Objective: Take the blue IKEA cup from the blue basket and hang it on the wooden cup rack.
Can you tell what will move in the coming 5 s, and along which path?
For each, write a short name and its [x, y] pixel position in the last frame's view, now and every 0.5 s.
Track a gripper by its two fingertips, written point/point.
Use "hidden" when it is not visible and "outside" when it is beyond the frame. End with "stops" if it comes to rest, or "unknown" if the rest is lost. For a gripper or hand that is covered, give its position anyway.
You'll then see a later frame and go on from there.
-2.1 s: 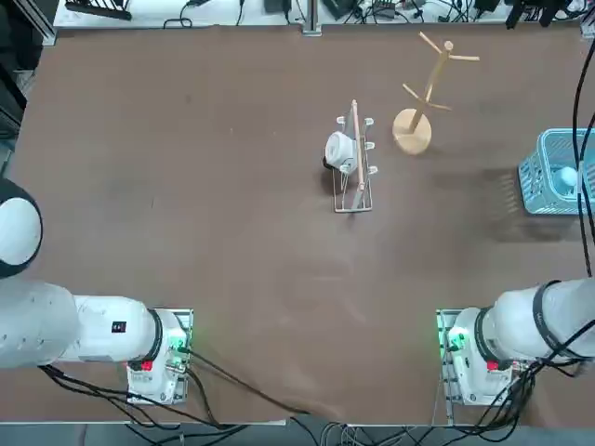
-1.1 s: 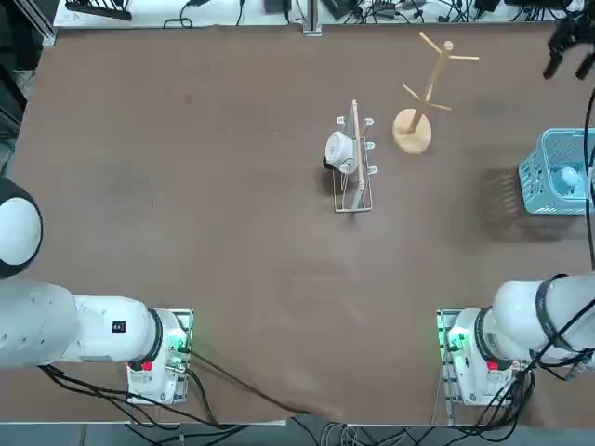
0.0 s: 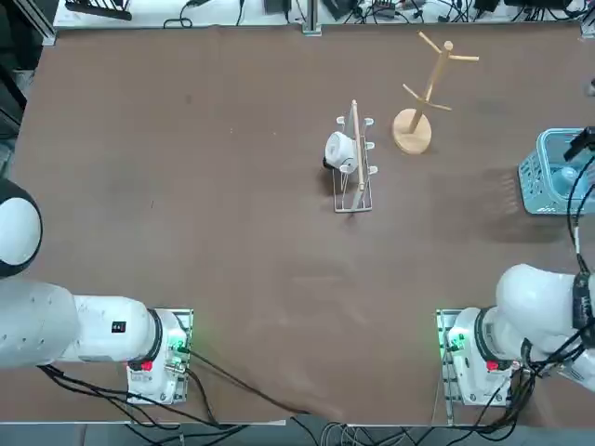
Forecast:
light blue cup: [566, 180] [566, 180] [566, 180] [566, 180] [566, 180] [566, 179] [565, 179] [569, 172] [578, 148] [584, 114] [564, 75]
right gripper: [566, 158]/[592, 164] [561, 171]/[586, 177] [556, 184]/[580, 190] [555, 187]/[578, 192] [555, 188]/[576, 192] [555, 187]/[575, 191] [554, 186]/[573, 189] [560, 176]/[576, 180] [577, 149]/[590, 153] [588, 114]/[593, 120] [570, 77]/[572, 73]

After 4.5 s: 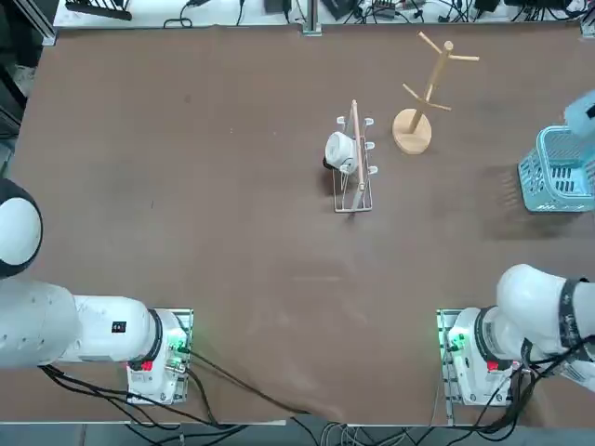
light blue cup: [584, 114] [564, 75] [541, 42] [509, 39] [497, 43] [489, 46] [481, 46] [473, 46] [467, 58] [465, 67] [465, 68]
right gripper: [588, 114]/[593, 120] [570, 77]/[572, 73] [548, 46]/[546, 36] [517, 44]/[515, 33] [506, 49]/[504, 38] [497, 54]/[496, 42] [489, 55]/[488, 42] [481, 56]/[481, 43] [480, 55]/[479, 43] [491, 47]/[489, 36] [510, 33]/[509, 23]

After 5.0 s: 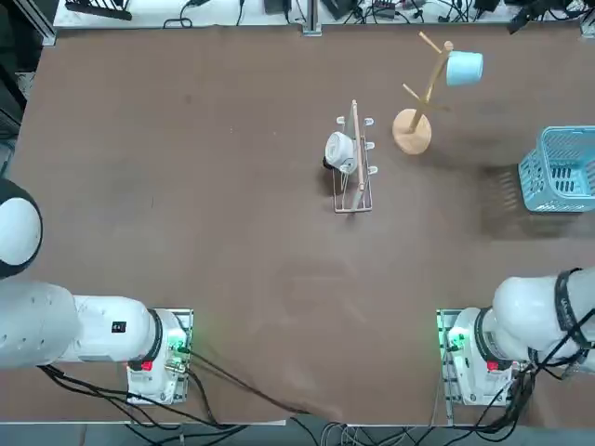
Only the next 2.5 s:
right gripper: [510, 33]/[509, 23] [517, 39]/[532, 29] [519, 42]/[548, 33] [511, 34]/[544, 32] [516, 24]/[551, 27] [517, 24]/[552, 27]

